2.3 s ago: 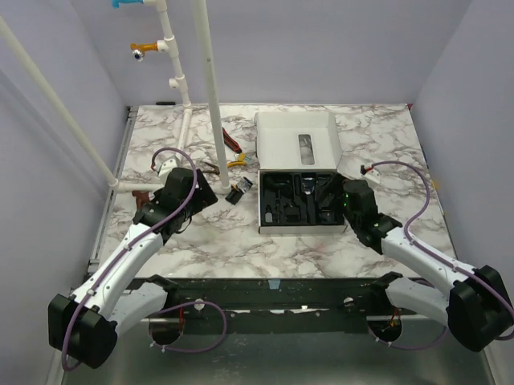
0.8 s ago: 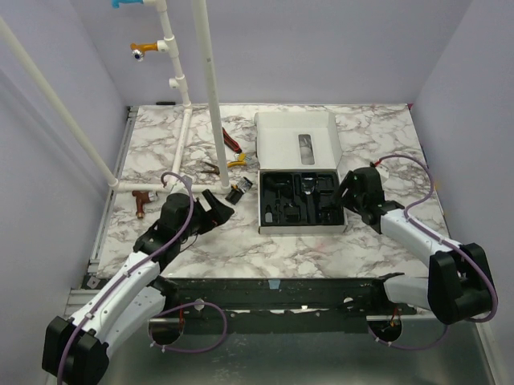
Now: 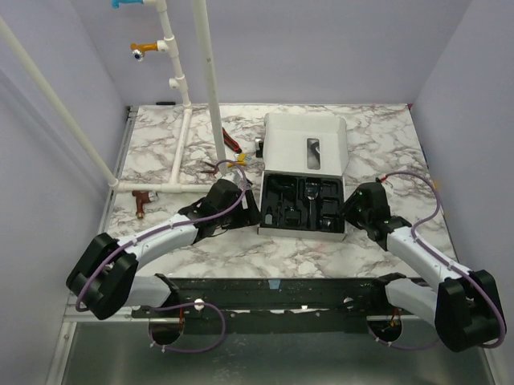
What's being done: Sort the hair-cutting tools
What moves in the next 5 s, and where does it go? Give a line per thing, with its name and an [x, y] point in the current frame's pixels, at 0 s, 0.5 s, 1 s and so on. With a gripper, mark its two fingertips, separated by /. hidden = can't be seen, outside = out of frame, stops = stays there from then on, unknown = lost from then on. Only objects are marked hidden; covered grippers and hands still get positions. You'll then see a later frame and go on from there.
robot's left gripper: [244, 221]/[263, 218] [260, 218]/[279, 218] [269, 216]/[288, 218] [249, 210]/[270, 209] [241, 201]/[241, 201] [239, 190]/[239, 190] [232, 198]/[232, 198] [253, 185]/[256, 185] [263, 195]/[272, 196] [266, 195]/[280, 195] [278, 189]/[292, 188]
robot's right gripper: [340, 209]/[348, 215] [338, 209]/[352, 220] [342, 201]/[358, 213] [342, 202]/[357, 213] [341, 205]/[350, 211] [340, 206]/[348, 212] [339, 206]/[349, 212] [339, 203]/[352, 212] [340, 201]/[353, 210] [343, 201]/[357, 211] [344, 200]/[358, 210]

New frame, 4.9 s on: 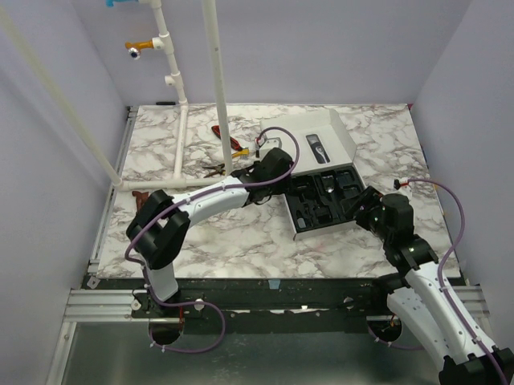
white box with black moulded tray: [313, 173] [318, 174] [340, 192] [363, 207] [366, 205] stops
black and silver hair clipper: [318, 152] [318, 152] [318, 152] [318, 152] [318, 152] [318, 152] [318, 152] [318, 152] [322, 140] [327, 120] [349, 160]
robot's left gripper: [275, 185]/[289, 184] [280, 196]/[288, 196] [302, 202]/[306, 203] [319, 198]/[322, 199] [277, 184]/[293, 184] [251, 214]/[265, 215] [245, 225]/[258, 226] [245, 224]/[258, 225] [246, 225]/[259, 226] [257, 210]/[270, 211] [289, 198]/[303, 202]
robot's right gripper: [343, 200]/[358, 210] [344, 199]/[358, 209] [348, 189]/[362, 200] [351, 190]/[366, 201] [347, 176]/[364, 186] [312, 125]/[332, 132] [302, 141]/[325, 141] [307, 154]/[326, 153] [314, 159]/[324, 159] [320, 123]/[330, 126] [342, 173]/[351, 178]

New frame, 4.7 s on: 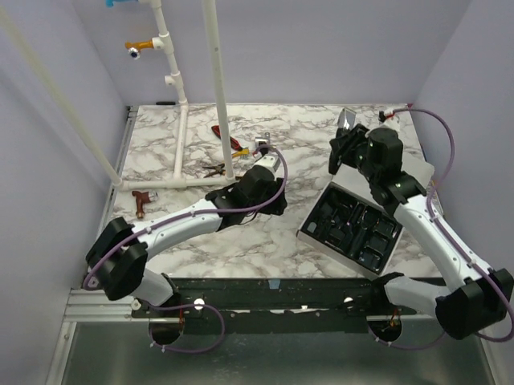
white box with black moulded tray: [366, 205] [366, 205] [366, 205] [357, 202] [341, 194] [325, 184] stops
black and silver hair clipper: [340, 141] [357, 177] [359, 197] [357, 198] [349, 199] [339, 200] [331, 204] [329, 209] stops
robot's left gripper: [272, 201]/[285, 204] [303, 193]/[319, 200] [316, 191]/[331, 198] [304, 198]/[308, 200] [277, 194]/[280, 194] [275, 195]/[289, 195] [256, 214]/[272, 214] [246, 220]/[263, 219] stops
robot's right gripper: [334, 141]/[343, 146] [352, 182]/[361, 186] [353, 199]/[362, 203] [352, 200]/[361, 204] [345, 205]/[354, 209] [337, 203]/[346, 207] [329, 203]/[339, 206] [325, 204]/[335, 206] [325, 206]/[335, 208] [324, 203]/[338, 207] [329, 192]/[329, 192]

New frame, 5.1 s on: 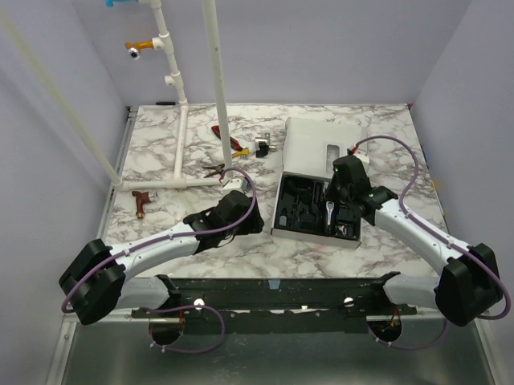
robot's left gripper: [247, 223]/[263, 222] [247, 223]/[263, 222] [247, 223]/[263, 222] [256, 206]/[273, 206] [273, 204]/[288, 205] [255, 197]/[264, 197] [240, 197]/[240, 197] [240, 191]/[240, 191] [250, 178]/[250, 178] [245, 178]/[246, 178] [245, 185]/[245, 185]
robot's right gripper: [328, 191]/[328, 191] [330, 197]/[330, 197] [332, 193]/[332, 193] [325, 191]/[339, 195] [325, 196]/[338, 199] [328, 195]/[339, 198] [328, 195]/[338, 198] [326, 200]/[336, 202] stops

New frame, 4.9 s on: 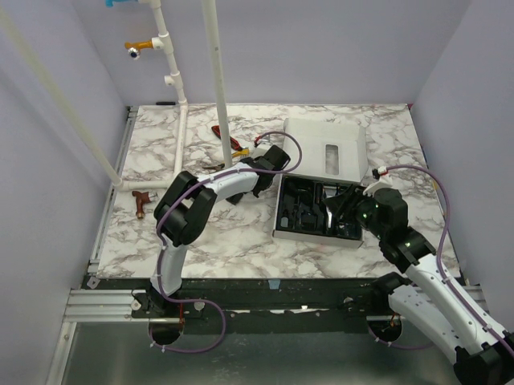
robot's left gripper: [245, 183]/[245, 183] [246, 189]/[246, 189] [250, 204]/[250, 204] [242, 213]/[243, 213] [219, 229]/[221, 229] [217, 231]/[219, 230] [218, 231]/[220, 231] [218, 229]/[221, 229] [218, 229]/[221, 228] [218, 229]/[221, 228] [217, 226]/[223, 225]
robot's right gripper: [326, 200]/[335, 202] [326, 199]/[335, 201] [327, 199]/[336, 201] [321, 199]/[330, 201] [272, 185]/[282, 185] [248, 165]/[257, 167] [268, 156]/[279, 159] [261, 151]/[270, 154] [265, 153]/[270, 155] [264, 153]/[264, 153] [274, 153]/[274, 153]

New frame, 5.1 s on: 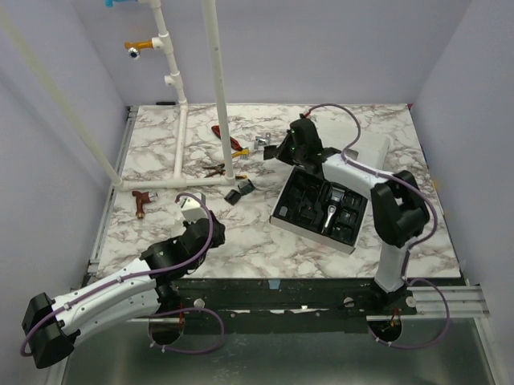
black clipper comb guard: [271, 152] [285, 171] [287, 191] [287, 195] [290, 197] [274, 191] [247, 181] hidden [219, 209] hidden hidden
robot's left gripper: [217, 226]/[223, 225] [233, 204]/[249, 204] [270, 197]/[278, 204] [277, 200]/[284, 205] [280, 196]/[283, 198] [284, 200]/[284, 200] [247, 183]/[247, 183] [231, 205]/[231, 205] [223, 207]/[223, 207] [208, 206]/[208, 206] [203, 154]/[203, 154]
robot's right gripper: [274, 154]/[274, 154] [294, 176]/[294, 176] [296, 194]/[296, 194] [293, 195]/[293, 195] [292, 200]/[292, 200] [293, 202]/[293, 202] [302, 203]/[316, 196] [308, 204]/[325, 202] [294, 194]/[310, 196] [290, 189]/[306, 192] [290, 188]/[307, 191]

